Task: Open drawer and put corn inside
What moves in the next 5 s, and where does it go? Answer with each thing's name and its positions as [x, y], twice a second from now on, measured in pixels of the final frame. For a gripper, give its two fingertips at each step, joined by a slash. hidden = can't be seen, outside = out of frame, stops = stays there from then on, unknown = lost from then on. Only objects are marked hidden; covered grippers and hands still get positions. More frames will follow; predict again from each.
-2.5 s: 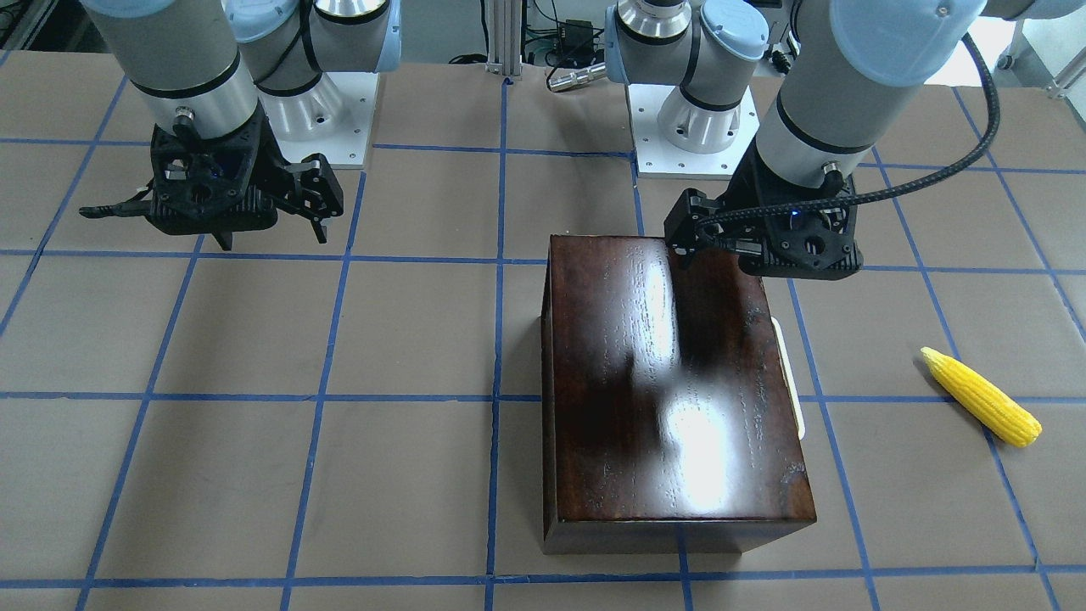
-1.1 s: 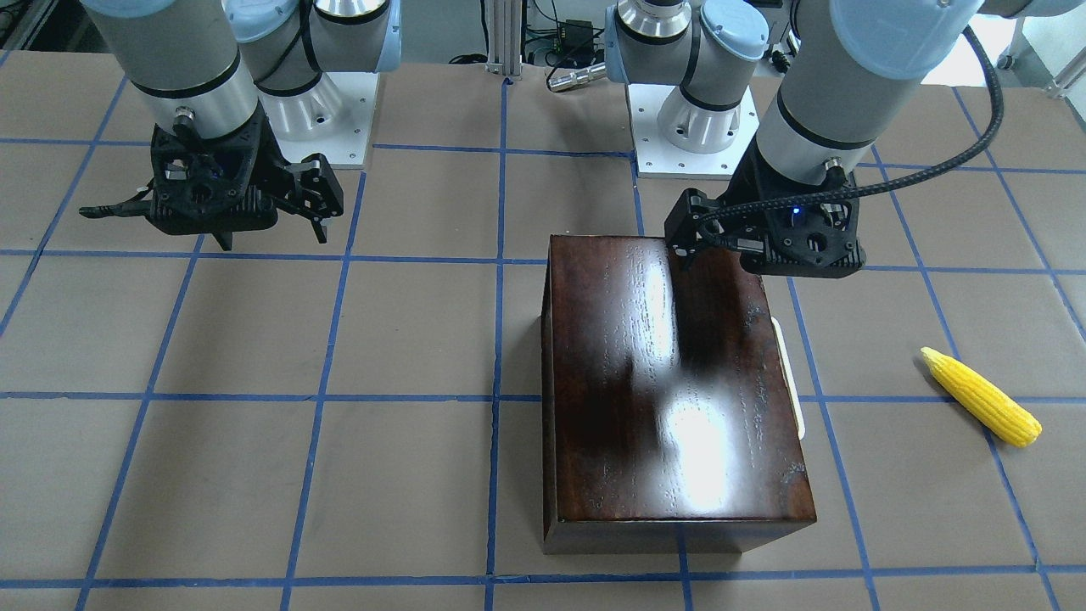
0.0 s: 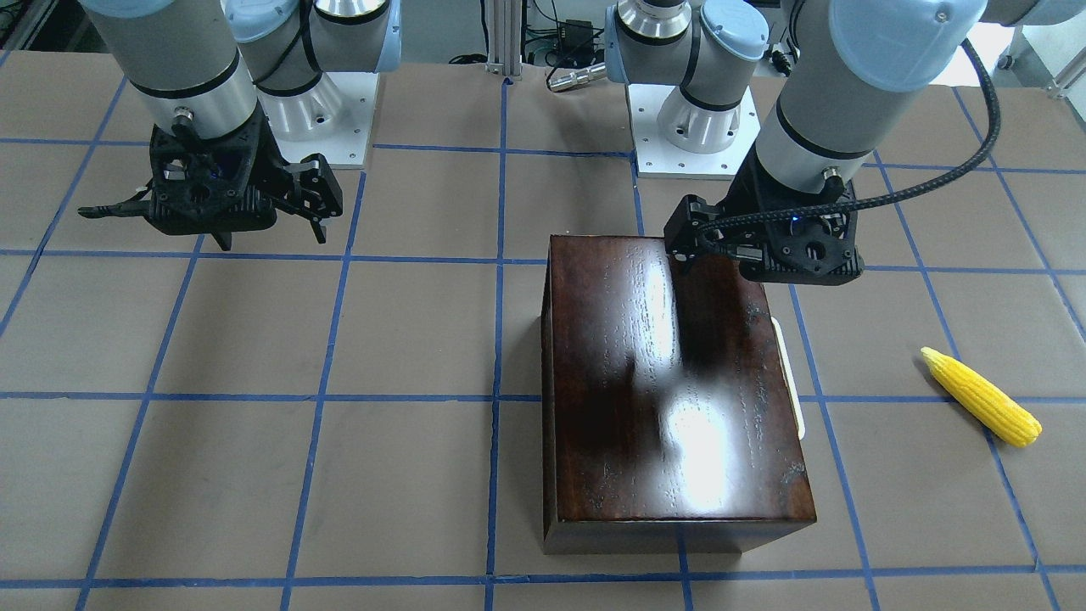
robot's left gripper: [763, 273]/[682, 270] [766, 275]/[686, 272] [807, 293]/[727, 293] [882, 320]/[804, 317] [927, 355]/[854, 346] [915, 390]/[847, 372] [878, 398]/[822, 378] [846, 405]/[795, 386] [834, 410]/[786, 390] [827, 414]/[780, 394] [824, 418]/[777, 399]

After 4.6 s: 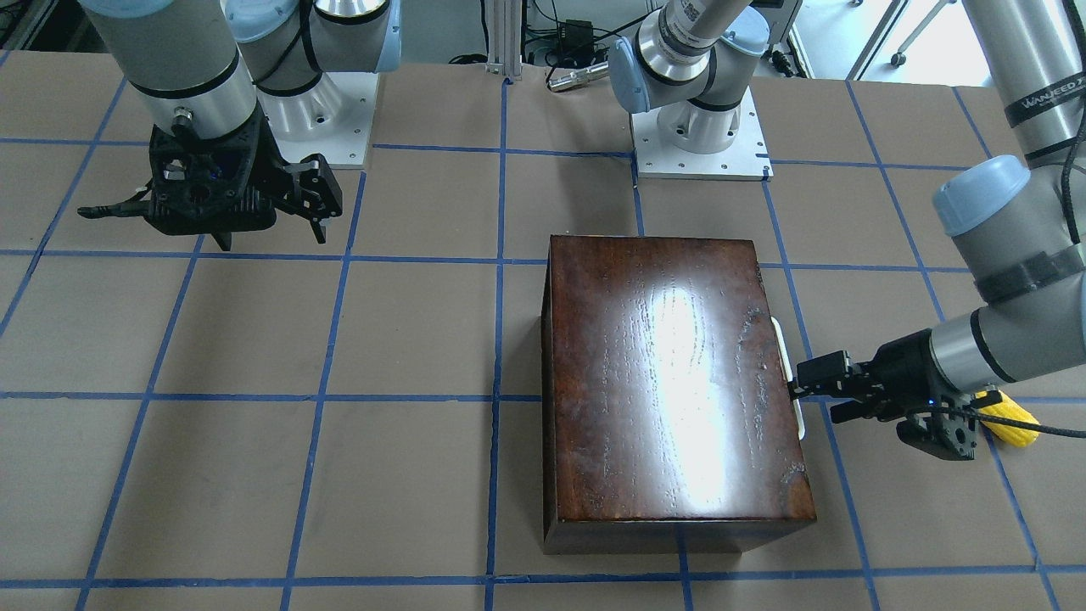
wooden drawer with white handle: [675, 392] [678, 392] [684, 392] [693, 392] [704, 392] [714, 392] [726, 392] [744, 392] [756, 392] [768, 392] [776, 392]
robot's left gripper: [826, 415]/[779, 395] [823, 418]/[777, 399] [831, 424]/[784, 405] [841, 425]/[792, 405] [851, 425]/[801, 404] [865, 426]/[813, 406] [877, 428]/[825, 408] [893, 428]/[841, 408] [911, 433]/[857, 413] [921, 432]/[868, 412] [931, 430]/[879, 411]

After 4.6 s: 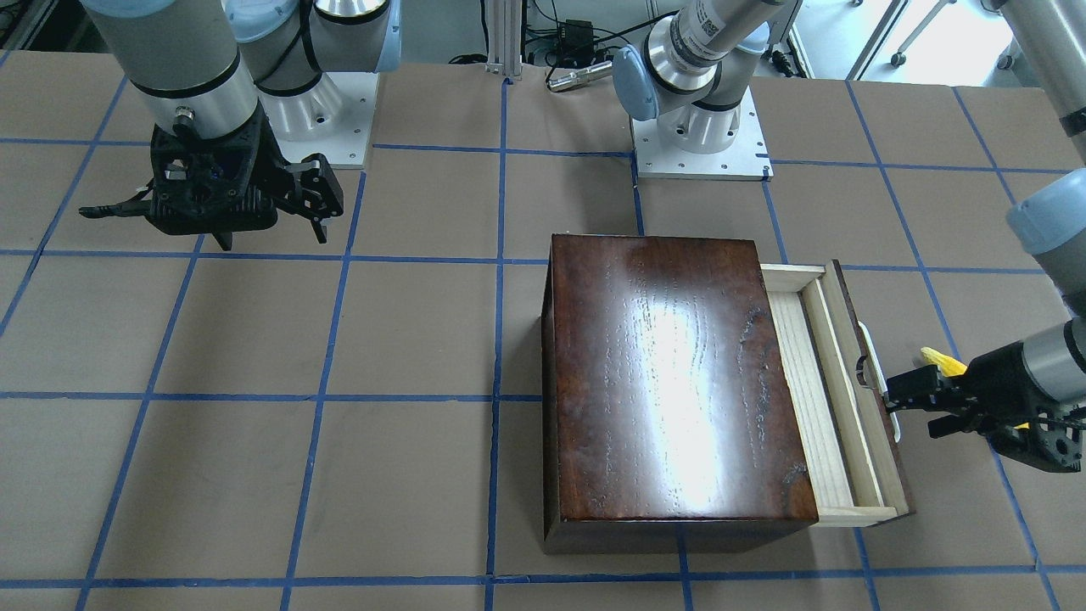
yellow corn cob: [983, 397] [983, 397] [983, 397] [983, 397] [983, 397] [983, 397] [983, 397] [983, 397] [985, 398] [998, 402] [1012, 406]
robot's left gripper: [924, 431]/[872, 412] [933, 430]/[880, 411] [940, 427]/[886, 409] [975, 417]/[917, 404] [1040, 393]/[988, 393] [1059, 384]/[1017, 398] [1042, 383]/[1004, 405] [1024, 383]/[987, 407] [1018, 392]/[981, 416] [1011, 400]/[975, 425] [1002, 411]/[983, 424]

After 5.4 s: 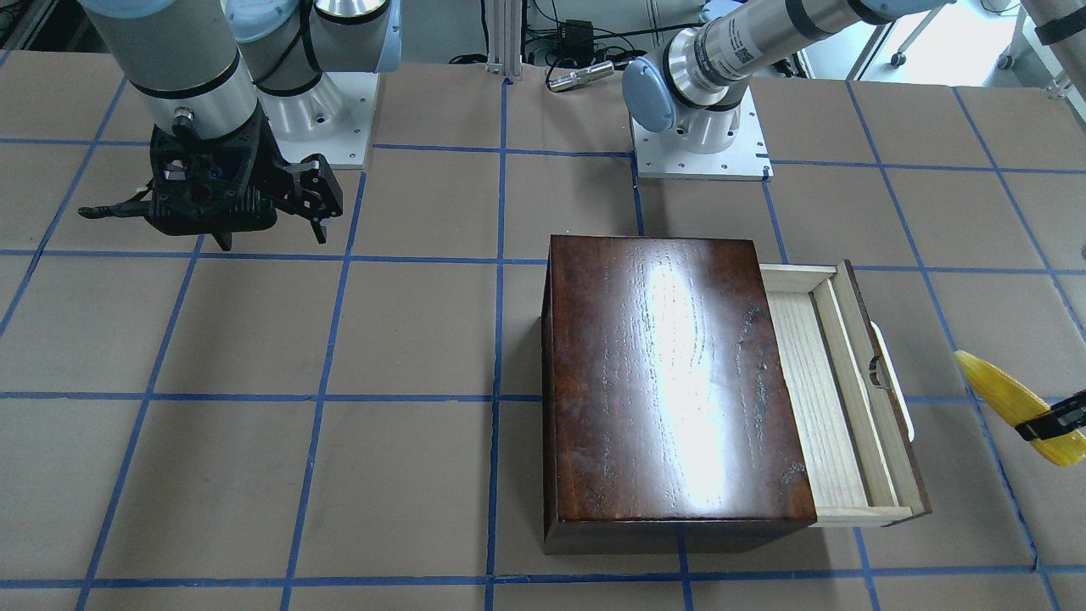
yellow corn cob: [1023, 409] [1048, 388] [975, 383] [891, 380] [836, 383] [830, 396] [825, 407] stops
robot's left gripper: [1043, 423]/[1021, 435] [1084, 415]/[1059, 422] [1018, 412]/[992, 412] [881, 415]/[857, 411] [839, 407]/[817, 404] [831, 417]/[811, 414] [863, 415]/[797, 405] [880, 392]/[803, 388] [868, 355]/[791, 369] [810, 321]/[729, 329] [763, 301]/[681, 300]

